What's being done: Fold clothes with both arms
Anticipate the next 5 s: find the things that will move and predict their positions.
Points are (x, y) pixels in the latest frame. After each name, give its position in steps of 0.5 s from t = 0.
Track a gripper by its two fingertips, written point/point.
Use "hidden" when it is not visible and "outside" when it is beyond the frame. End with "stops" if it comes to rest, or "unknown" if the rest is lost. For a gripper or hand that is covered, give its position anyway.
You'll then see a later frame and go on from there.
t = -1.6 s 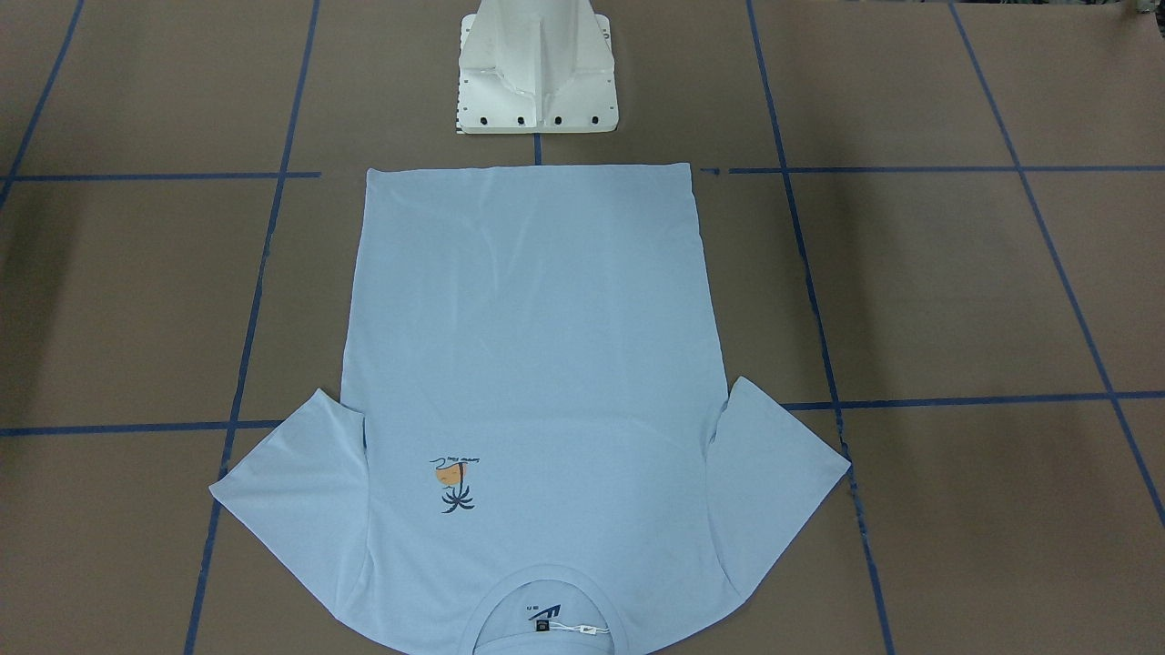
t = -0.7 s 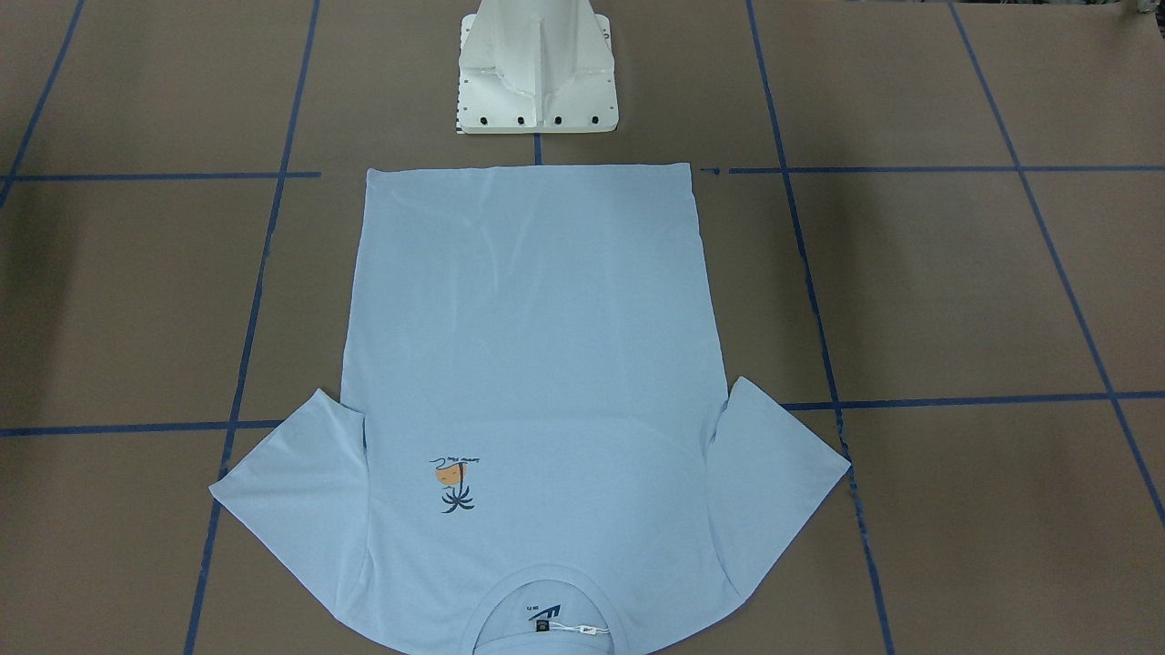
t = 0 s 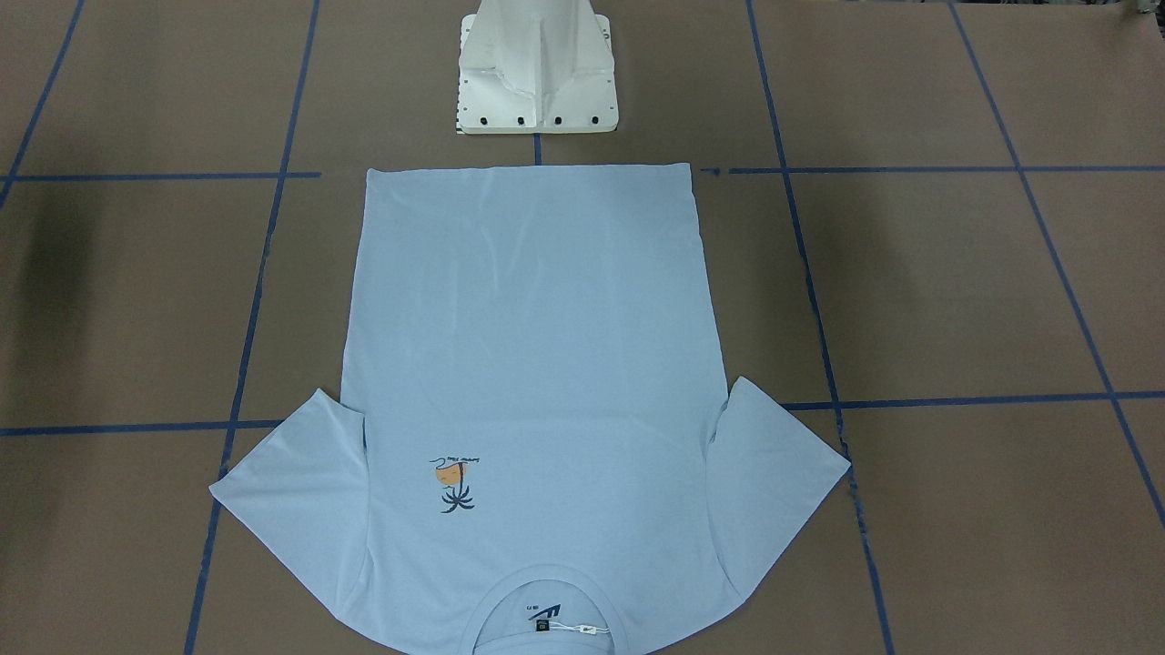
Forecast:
robot's right gripper: outside (131, 429)/(55, 451) (214, 460)/(139, 482) (265, 470)/(193, 492) (261, 470)/(192, 490) (250, 477)/(197, 491) (226, 486)/(223, 487) (268, 474)/(267, 474) (418, 458)/(417, 458) (474, 515)/(473, 515) (512, 500)/(465, 505)

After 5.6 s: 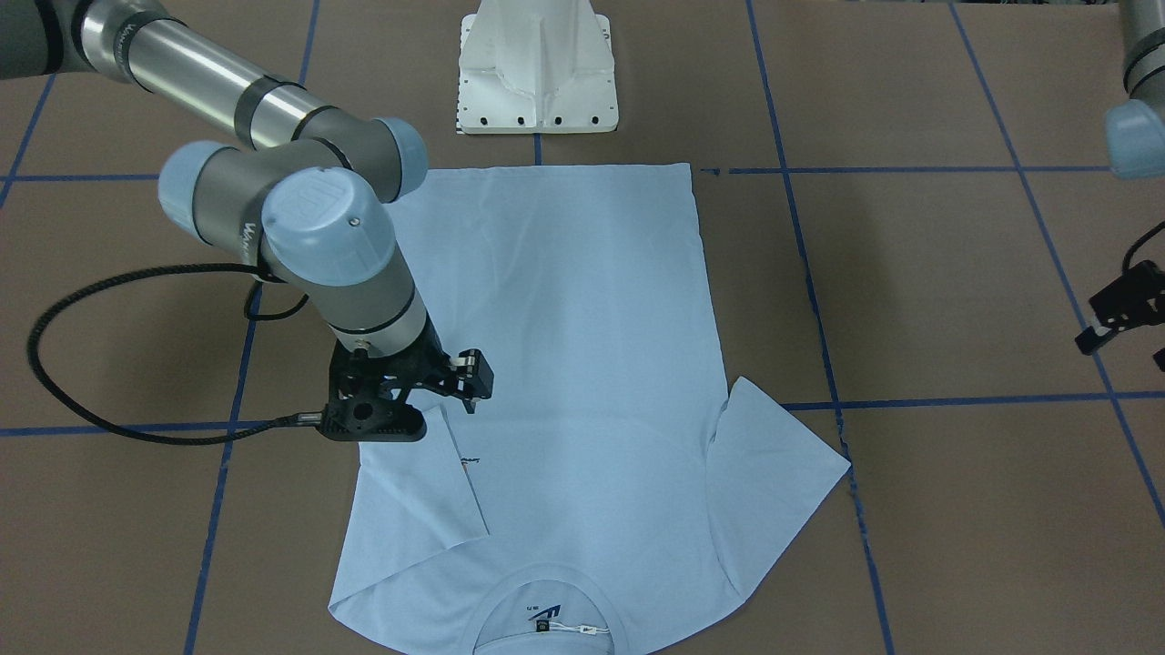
robot's left gripper: (1157, 366)/(1084, 350) (997, 398)/(932, 397) (903, 438)/(845, 447) (883, 463)/(824, 474) (869, 467)/(813, 477) (862, 468)/(814, 477) (850, 472)/(823, 477) (837, 472)/(827, 473) (819, 465)/(818, 465) (726, 453)/(725, 453) (645, 495)/(644, 495)
robot's right gripper: (471, 408)/(395, 408) (358, 382)/(278, 382) (299, 382)/(216, 388) (297, 387)/(215, 393) stops

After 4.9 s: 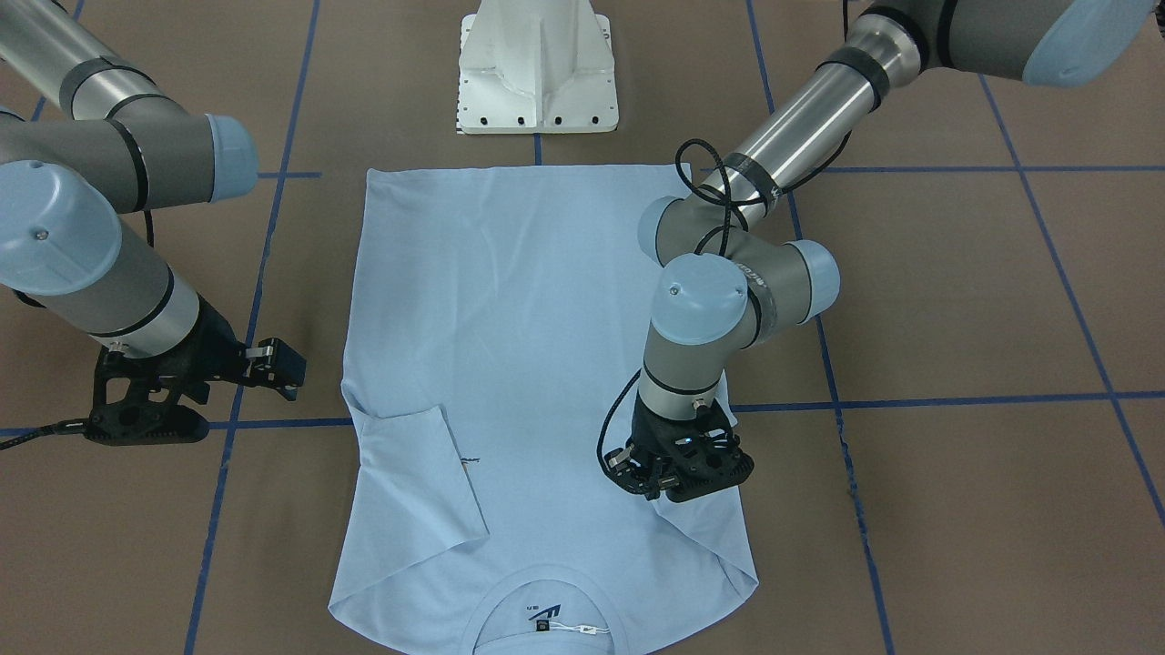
robot's left gripper: (651, 490)/(650, 490) (633, 500)/(632, 500) (630, 500)/(621, 502) (646, 484)/(592, 494) (694, 401)/(630, 403) (746, 297)/(684, 292) (755, 246)/(695, 238) (753, 242)/(693, 234) stops
robot's right gripper: (290, 392)/(210, 396) (294, 391)/(213, 395) (298, 390)/(218, 395) (301, 388)/(223, 395) (300, 330)/(224, 339) (287, 227)/(219, 233) (363, 175)/(304, 179) (392, 164)/(337, 168) (408, 174)/(354, 177) (402, 180)/(358, 182) (386, 186)/(373, 187)

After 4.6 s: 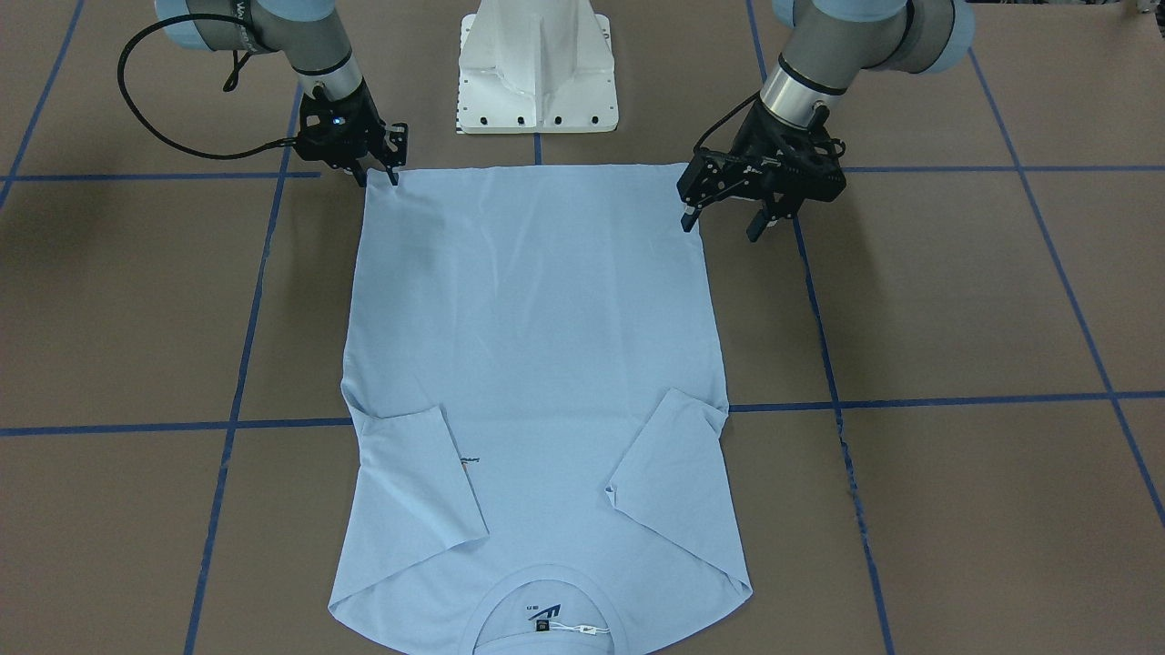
robot's left gripper: (747, 240)/(686, 230) (747, 240)/(686, 230) (746, 241)/(686, 231) (746, 241)/(686, 232) (745, 241)/(685, 232) (745, 242)/(685, 233) (732, 232)/(675, 226) (679, 167)/(629, 173) (684, 153)/(634, 161) (701, 167)/(651, 176) (703, 169)/(655, 178)
robot's right gripper: (398, 182)/(362, 184) (384, 186)/(373, 187) (388, 187)/(359, 187) (390, 187)/(345, 186) (381, 189)/(354, 189) (368, 190)/(367, 190) (375, 182)/(374, 182) (381, 177)/(380, 177) stops

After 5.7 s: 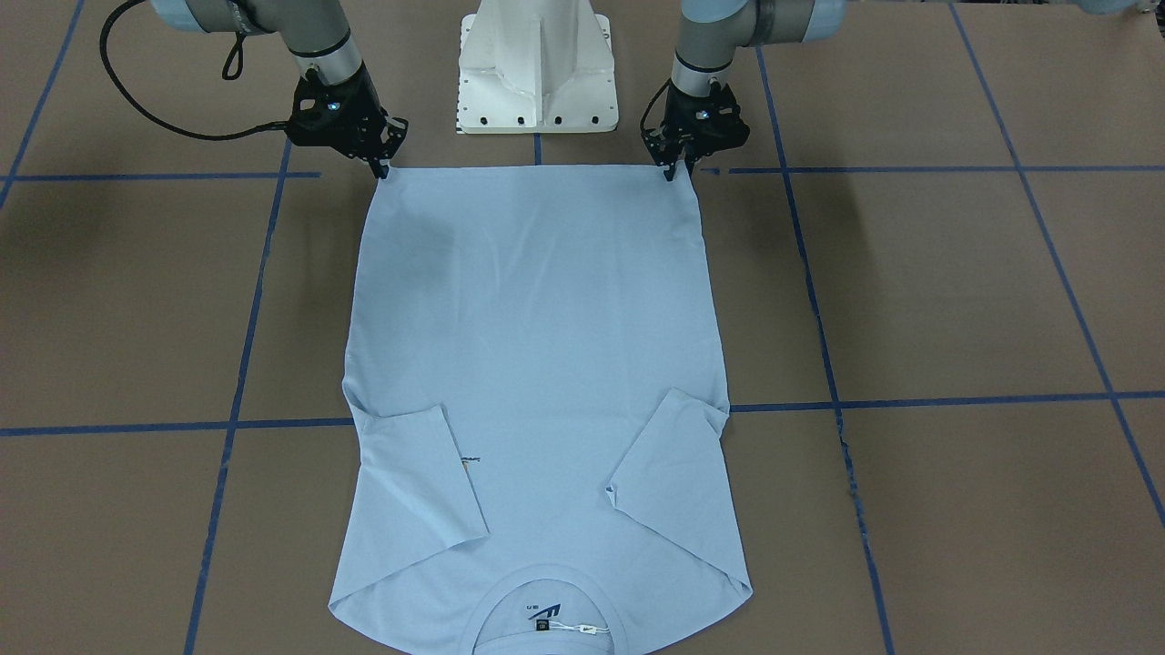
light blue t-shirt: (535, 420) (536, 417) (536, 410) (526, 373) (529, 360) (532, 348) (535, 335) (542, 351) (548, 368) (553, 382) (551, 386)
robot's left gripper: (692, 173)/(661, 179) (676, 177)/(674, 177) (664, 159)/(662, 159) (648, 121)/(646, 121) (657, 49)/(655, 49) (664, 64)/(662, 63) (695, 155)/(693, 155) (718, 222)/(716, 222) (748, 333)/(746, 333) (769, 410)/(767, 410) (745, 436)/(743, 436)
robot's right gripper: (384, 177)/(382, 177) (381, 178)/(380, 178) (373, 168)/(372, 168) (359, 116)/(358, 116) (355, 71)/(353, 72) (358, 96)/(357, 96) (365, 179)/(364, 179) (351, 268)/(349, 268) (365, 353)/(363, 353) (362, 441)/(361, 441) (366, 470)/(365, 470)

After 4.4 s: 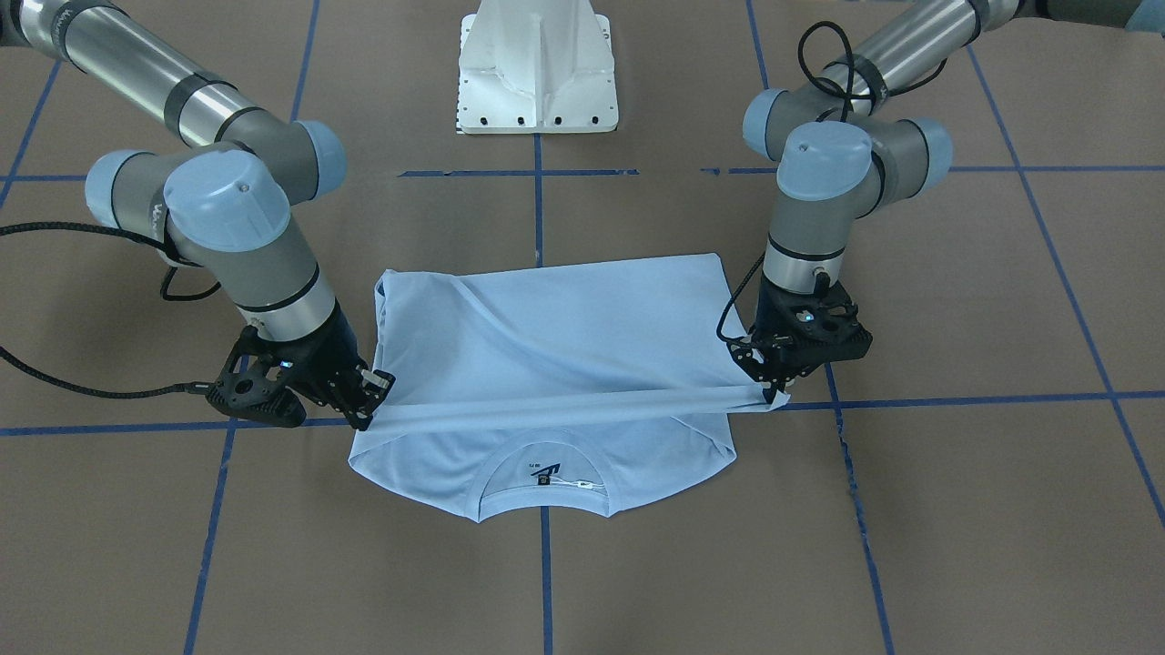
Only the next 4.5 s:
robot's left gripper: (771, 397)/(769, 397) (751, 432)/(748, 432) (738, 439)/(736, 440) (736, 444)/(733, 444) (746, 451)/(744, 451) (751, 450)/(727, 452) (764, 438)/(696, 440) (765, 412)/(696, 409) (768, 399)/(698, 394) (770, 398)/(702, 394)
robot's right gripper: (364, 419)/(363, 418) (364, 467)/(363, 466) (363, 481)/(362, 481) (345, 485)/(344, 485) (348, 481)/(347, 481) (360, 483)/(336, 478) (376, 462)/(319, 452) (367, 329)/(308, 326) (387, 286)/(330, 285) (398, 295)/(345, 294)

